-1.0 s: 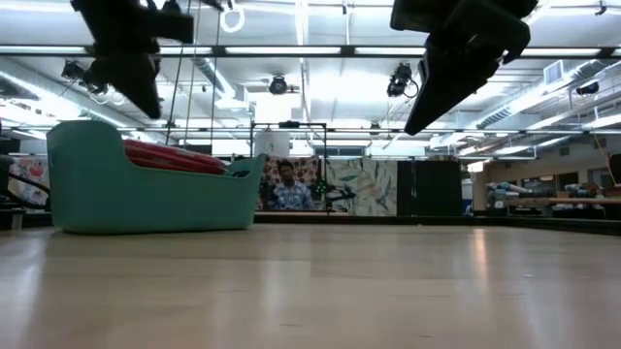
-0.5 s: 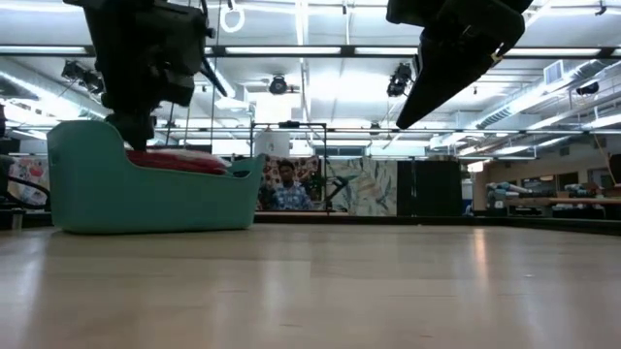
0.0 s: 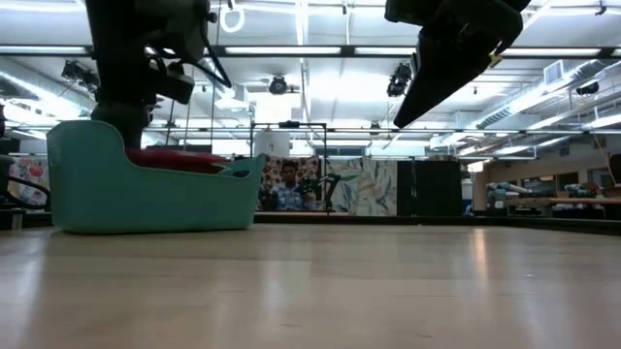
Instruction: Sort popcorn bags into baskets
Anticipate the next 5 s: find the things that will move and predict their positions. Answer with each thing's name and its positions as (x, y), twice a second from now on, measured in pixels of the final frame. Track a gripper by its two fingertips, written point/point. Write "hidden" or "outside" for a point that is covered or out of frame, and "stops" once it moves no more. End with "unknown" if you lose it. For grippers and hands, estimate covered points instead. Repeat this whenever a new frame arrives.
teal plastic basket: (154, 182) (154, 182) (154, 182) (161, 183) (188, 185) (218, 188) (230, 189) stops
red popcorn bag: (161, 162) (161, 160) (161, 160) (168, 161) (196, 164) (224, 168) (236, 170) stops
robot's left gripper: (137, 155)/(136, 159) (169, 127)/(169, 127) (126, 85)/(125, 84) (37, 154)/(36, 153) (103, 175)/(103, 175) (162, 158)/(163, 159) (174, 121)/(174, 121) (167, 102)/(167, 102) (161, 81)/(161, 81) (153, 53)/(153, 53) (151, 46)/(149, 44)
robot's right gripper: (398, 126)/(397, 127) (403, 124)/(402, 125) (439, 134)/(439, 137) (436, 129)/(436, 132) (431, 124)/(431, 127) (429, 119)/(428, 123) (434, 119)/(432, 122) (434, 115)/(433, 118) (443, 111)/(442, 114) (458, 113)/(457, 117) (459, 92)/(458, 96)

